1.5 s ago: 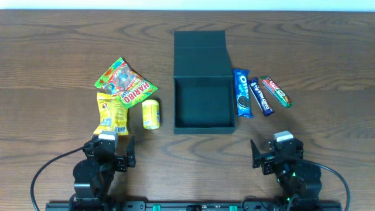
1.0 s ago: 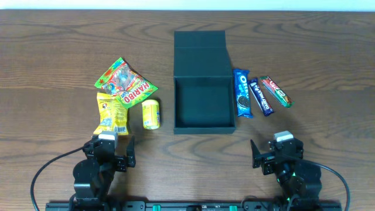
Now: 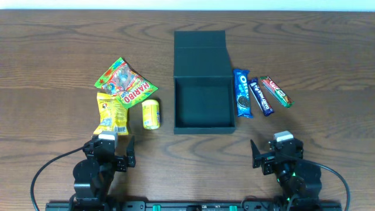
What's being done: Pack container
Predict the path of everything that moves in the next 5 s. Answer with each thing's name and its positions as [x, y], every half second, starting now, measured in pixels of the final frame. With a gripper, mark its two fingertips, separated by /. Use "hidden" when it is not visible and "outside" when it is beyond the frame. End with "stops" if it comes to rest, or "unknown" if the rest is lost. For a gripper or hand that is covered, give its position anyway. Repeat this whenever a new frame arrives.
green Haribo candy bag: [126, 83] [126, 83] [126, 83] [126, 83] [127, 83] [127, 83] [128, 84] [128, 83] [127, 81] [136, 79] [181, 74]
robot's left gripper: [104, 133]/[133, 138] [111, 126]/[139, 133] [106, 100]/[136, 107] [112, 64]/[139, 68] [115, 81]/[140, 80] [121, 87]/[131, 85] [118, 88]/[134, 85] [118, 87]/[130, 85] [122, 86]/[122, 86] [121, 78]/[121, 78] [179, 68]/[179, 68]

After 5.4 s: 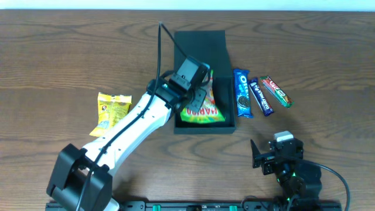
green Haribo candy bag: [203, 102] [199, 105] [196, 109] stops
blue Oreo pack: [243, 93] [243, 93] [243, 93] [243, 93] [243, 93] [242, 93] [243, 90] [242, 79] [230, 94] [220, 105] [220, 105]
robot's left gripper: [195, 95]/[195, 95] [190, 98]/[207, 106] [191, 96]/[209, 104] [191, 97]/[209, 106] [191, 97]/[210, 106] [191, 98]/[210, 106] [191, 98]/[210, 106] [186, 93]/[204, 101] [171, 82]/[192, 89] [155, 99]/[174, 105] [122, 112]/[142, 113]
robot's right gripper: [252, 141]/[282, 133] [252, 141]/[282, 133] [250, 134]/[279, 128] [248, 127]/[266, 126] [246, 96]/[267, 97] [236, 101]/[255, 101] [236, 104]/[246, 103] [240, 79]/[251, 78] [214, 104]/[224, 103] [212, 106]/[231, 106] [217, 102]/[238, 102]

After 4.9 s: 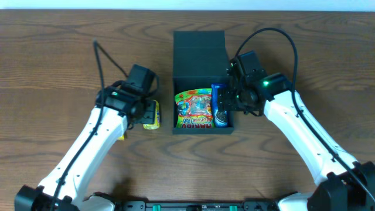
yellow snack bag: [111, 115] [111, 115] [111, 115] [112, 115] [145, 107] [179, 98] [193, 98] [193, 102] stops
robot's left gripper: [130, 111]/[149, 113] [108, 122]/[132, 122] [106, 123]/[129, 121] [114, 121]/[119, 121] [119, 100]/[124, 99] [184, 94]/[189, 94] [186, 106]/[203, 104] [183, 92]/[211, 92] [154, 92]/[183, 97] [134, 114]/[161, 114] [145, 120]/[161, 121]
robot's right gripper: [217, 102]/[238, 102] [217, 102]/[238, 101] [217, 102]/[238, 100] [237, 93]/[260, 94] [262, 87]/[285, 94] [268, 89]/[291, 97] [267, 92]/[291, 100] [266, 86]/[287, 89] [258, 96]/[273, 96] [254, 98]/[261, 98] [255, 100]/[259, 100]

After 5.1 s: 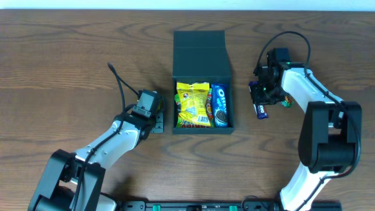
small yellow bottle: [152, 114] [166, 87] [220, 100] [212, 110] stops
dark blue Dairy Milk bar: [258, 100] [268, 75] [270, 79] [259, 85] [228, 99] [225, 106] stops
red and green KitKat bar: [276, 91] [276, 91] [276, 91] [276, 91] hidden hidden [276, 92] [275, 92] [264, 91] [225, 86] [201, 83]
robot's left gripper: [148, 120]/[159, 120] [162, 91]/[174, 92] [210, 104]/[228, 111] [192, 94]/[220, 101] [149, 86]/[179, 87] [148, 87]/[179, 89] [148, 87]/[179, 89] [148, 87]/[179, 89] [147, 86]/[177, 89] [111, 80]/[144, 78] [110, 83]/[143, 81]
robot's right gripper: [255, 101]/[259, 101] [264, 75]/[268, 75] [266, 79]/[270, 79] [257, 86]/[261, 86] [221, 101]/[227, 100] [242, 83]/[262, 84] [267, 87]/[286, 85] [267, 92]/[276, 91] [268, 83]/[271, 83] [214, 78]/[215, 75] [196, 85]/[200, 65]

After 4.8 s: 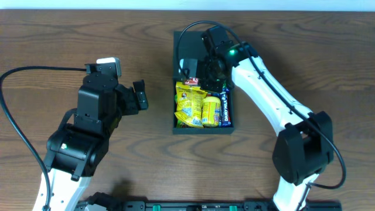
dark green box with hinged lid: [203, 83] [203, 83] [203, 83] [202, 78] [201, 81] [199, 107] stops
robot's left gripper: [110, 83]/[143, 81] [128, 77]/[140, 77] [158, 71]/[159, 70] [172, 59]/[173, 59] [177, 51]/[177, 51] [163, 47]/[163, 47] [143, 114]/[143, 114] [132, 145]/[156, 153] [128, 146]/[153, 153] [96, 138]/[126, 140] [100, 139]/[128, 141]
robot's right gripper: [200, 85]/[201, 78] [218, 55]/[218, 55] [239, 67]/[239, 67] [220, 66]/[220, 66] [222, 58]/[222, 58] [236, 48]/[236, 48] [249, 89]/[249, 89] [232, 153]/[251, 138] stops

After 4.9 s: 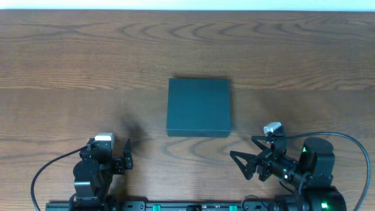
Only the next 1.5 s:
robot's right gripper: [232, 153]/[251, 139] [233, 151]/[254, 137] [261, 141]/[293, 136] [255, 147]/[285, 143]

